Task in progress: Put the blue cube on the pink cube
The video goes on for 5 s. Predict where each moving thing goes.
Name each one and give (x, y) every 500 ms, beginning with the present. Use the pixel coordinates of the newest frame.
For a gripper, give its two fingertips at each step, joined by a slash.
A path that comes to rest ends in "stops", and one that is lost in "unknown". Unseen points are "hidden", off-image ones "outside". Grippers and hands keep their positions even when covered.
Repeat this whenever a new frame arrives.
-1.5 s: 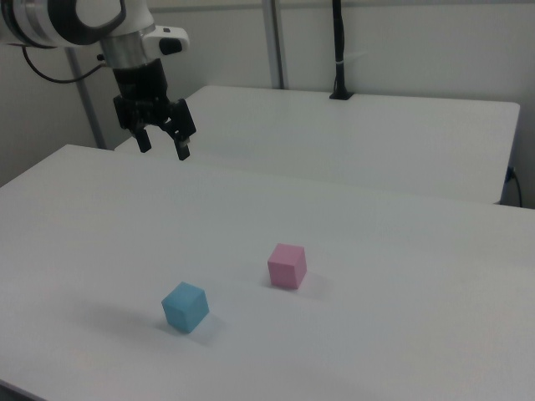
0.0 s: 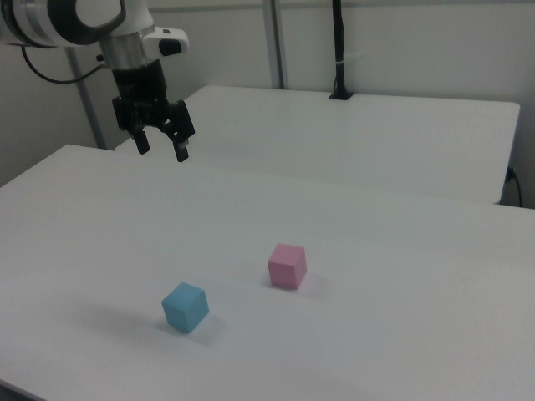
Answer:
blue cube: (186, 307) (186, 307) (186, 307) (186, 307) (186, 307) (186, 307) (184, 306) (193, 294) (228, 267) (263, 240) (277, 234)
gripper: (183, 160)/(148, 153) (181, 182)/(135, 183) (194, 242)/(148, 241) (208, 277)/(166, 274) (207, 292)/(171, 285) (201, 297)/(166, 290) (198, 305)/(165, 298) (198, 294)/(177, 289) (236, 247)/(210, 245) (277, 236)/(253, 234) (293, 238)/(269, 235)

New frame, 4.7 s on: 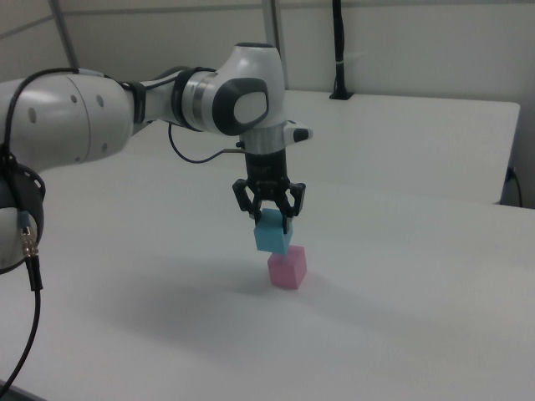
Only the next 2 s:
blue cube: (273, 231) (279, 235) (282, 238) (285, 240) (286, 241)
gripper: (286, 233)/(262, 231) (293, 238)/(269, 236) (303, 237)/(265, 234) (303, 212)/(265, 206) (233, 174)/(198, 162)

